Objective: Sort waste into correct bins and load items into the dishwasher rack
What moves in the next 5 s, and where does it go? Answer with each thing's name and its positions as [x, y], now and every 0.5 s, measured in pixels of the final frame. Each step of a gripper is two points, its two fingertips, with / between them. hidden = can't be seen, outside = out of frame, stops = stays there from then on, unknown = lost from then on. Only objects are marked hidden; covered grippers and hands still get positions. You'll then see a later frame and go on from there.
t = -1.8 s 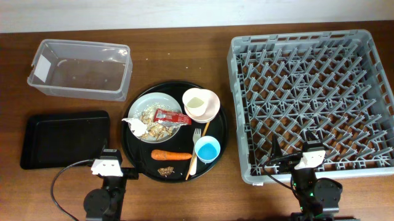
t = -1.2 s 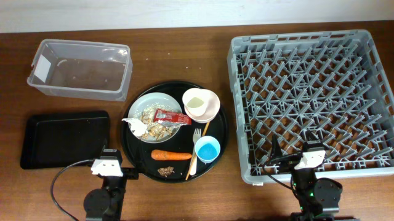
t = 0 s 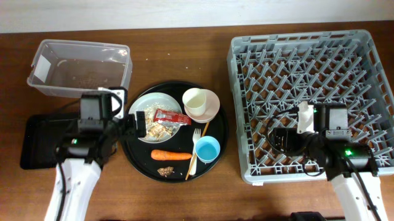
white cup: [195, 101] [195, 101] [195, 101] [195, 101] [195, 101] [195, 101] [195, 101] [195, 101] [195, 101] [195, 101] [195, 88]
robot's left gripper: [112, 120]/[144, 119] [137, 129]/[139, 128] [114, 73]/[114, 73] [103, 77]/[123, 71] [137, 107]/[156, 104] [166, 127]/[175, 116] [171, 116]/[171, 116] [95, 85]/[98, 83] [137, 111]/[151, 107] [171, 95]/[183, 95] [178, 87]/[178, 87]

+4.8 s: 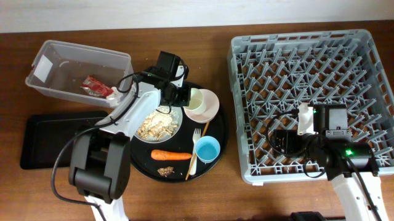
white cup: [195, 101] [205, 83] [242, 105] [241, 105] [287, 112] [344, 119] [366, 126] [363, 131] stops
blue cup: [207, 149] [207, 149] [207, 149] [207, 149] [207, 149] [207, 149] [207, 149] [207, 149] [210, 139] [214, 123] [218, 107]
robot's left gripper: [186, 99]/[186, 99] [209, 88]/[209, 88] [232, 104]/[232, 104] [232, 103]/[233, 103] [135, 109]/[146, 108] [132, 110]/[143, 109] [132, 111]/[143, 109] [130, 114]/[148, 112] [183, 141]/[201, 145] [192, 138]/[192, 138] [207, 98]/[207, 98]
robot's right gripper: [271, 140]/[301, 140] [258, 120]/[263, 109] [243, 123]/[249, 105] [246, 117]/[246, 104] [326, 110]/[343, 117] [367, 126]/[379, 139] [377, 116]/[389, 129] [343, 105]/[366, 126] [271, 135]/[300, 138] [272, 135]/[302, 138] [230, 114]/[231, 95]

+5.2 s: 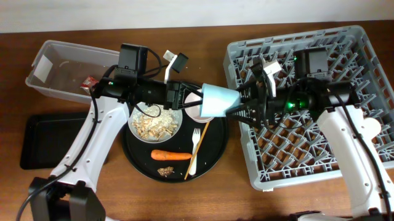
blue cup: [220, 101] [266, 94] [343, 91] [352, 99] [338, 106] [336, 108] [336, 109] [336, 109] [336, 109] hidden [336, 109]
pink bowl: [202, 106] [202, 106] [202, 106] [202, 106] [202, 106] [202, 106] [202, 106] [204, 109] [232, 103] [315, 70] [359, 52]
robot's left gripper: [207, 99]/[207, 99] [195, 107]/[202, 106] [136, 118]/[150, 116] [136, 118]/[150, 116] [134, 121]/[150, 118] [134, 121]/[150, 118] [127, 129]/[144, 126] stops
robot's right gripper: [227, 114]/[227, 98] [227, 109]/[232, 100] [353, 100]/[369, 109] [332, 93]/[359, 109] [263, 139]/[269, 139] [252, 154]/[258, 153] [223, 96]/[240, 91] [216, 100]/[221, 99] [243, 92]/[243, 92] [344, 49]/[345, 49] [353, 59]/[354, 59]

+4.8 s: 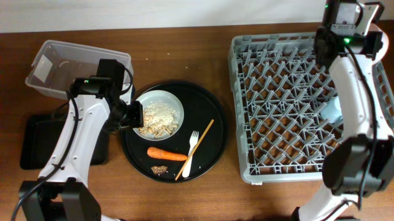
pink bowl: [376, 44] [340, 60] [321, 74] [313, 80] stops
grey plate: [157, 115] [157, 115] [157, 115] [157, 115] [153, 116] [146, 119] [120, 121] [94, 121] [83, 118] [78, 113] [159, 111]
rice and shell scraps: [157, 120] [157, 120] [157, 120] [157, 120] [153, 121] [147, 123] [121, 126] [94, 131] [79, 139] [81, 142] [81, 142]
robot's left gripper: [126, 127]/[143, 124] [126, 127]/[143, 124] [126, 125]/[143, 122] [172, 114]/[191, 116] [181, 123]/[185, 124] [172, 123]/[172, 123] [161, 122]/[161, 122] [110, 112]/[110, 112] [89, 103]/[89, 103] [73, 103]/[73, 103] [170, 109]/[170, 109]
robot's right gripper: [380, 45]/[380, 46] [338, 59]/[338, 59] [310, 80]/[344, 88] [281, 139]/[309, 146] stops

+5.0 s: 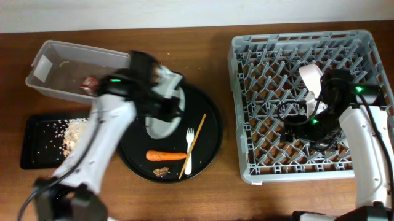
grey plate: [165, 111] [178, 119] [180, 124] [241, 73] hidden hidden [268, 79] stops
wooden chopstick: [192, 146] [193, 146] [193, 145] [193, 145] [193, 145] [193, 145] [193, 145] [196, 146] [232, 133] [252, 136] [252, 136]
white plastic fork: [189, 151] [189, 150] [190, 150] [190, 150] [190, 150] [190, 150] [190, 150] [191, 150] [192, 148] [192, 148] [201, 143]
brown food scrap: [161, 172] [162, 172] [162, 172] [162, 172] [162, 172] [162, 172] [162, 172] [166, 175] [169, 174] stops
robot's left gripper: [179, 112]/[179, 112] [154, 112]/[176, 114] [83, 118]/[111, 107] stops
robot's right gripper: [281, 141]/[309, 147] [278, 141]/[309, 148] [194, 132]/[217, 135] [227, 103]/[228, 103] [312, 60]/[312, 60] [254, 81]/[265, 80] [187, 139]/[212, 137] [194, 145]/[197, 145] [256, 125]/[257, 125] [209, 109]/[230, 104] [188, 135]/[195, 133]

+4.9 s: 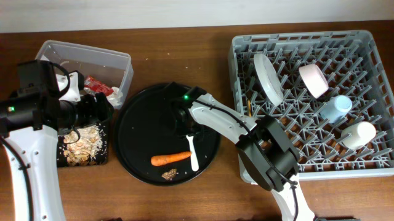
white plastic fork: [192, 148] [237, 125] [245, 130] [251, 133] stops
orange carrot: [171, 158] [171, 162] [171, 162] [171, 162] [172, 146] [147, 139] [94, 137] [73, 152] [71, 150] stops
robot's left gripper: [84, 120]/[113, 109] [84, 120]/[113, 109] [85, 120]/[114, 110] [159, 175]/[180, 154] [159, 156]/[170, 143] [163, 140]/[168, 135] [64, 140]/[68, 133] [61, 156]/[70, 138] [153, 169]/[178, 167] [157, 160]/[159, 160] [160, 173]/[182, 170]
robot's right gripper: [183, 135]/[199, 132] [228, 108]/[234, 108] [252, 109]/[275, 109] [296, 110]/[328, 118] [296, 110]/[328, 119] stops

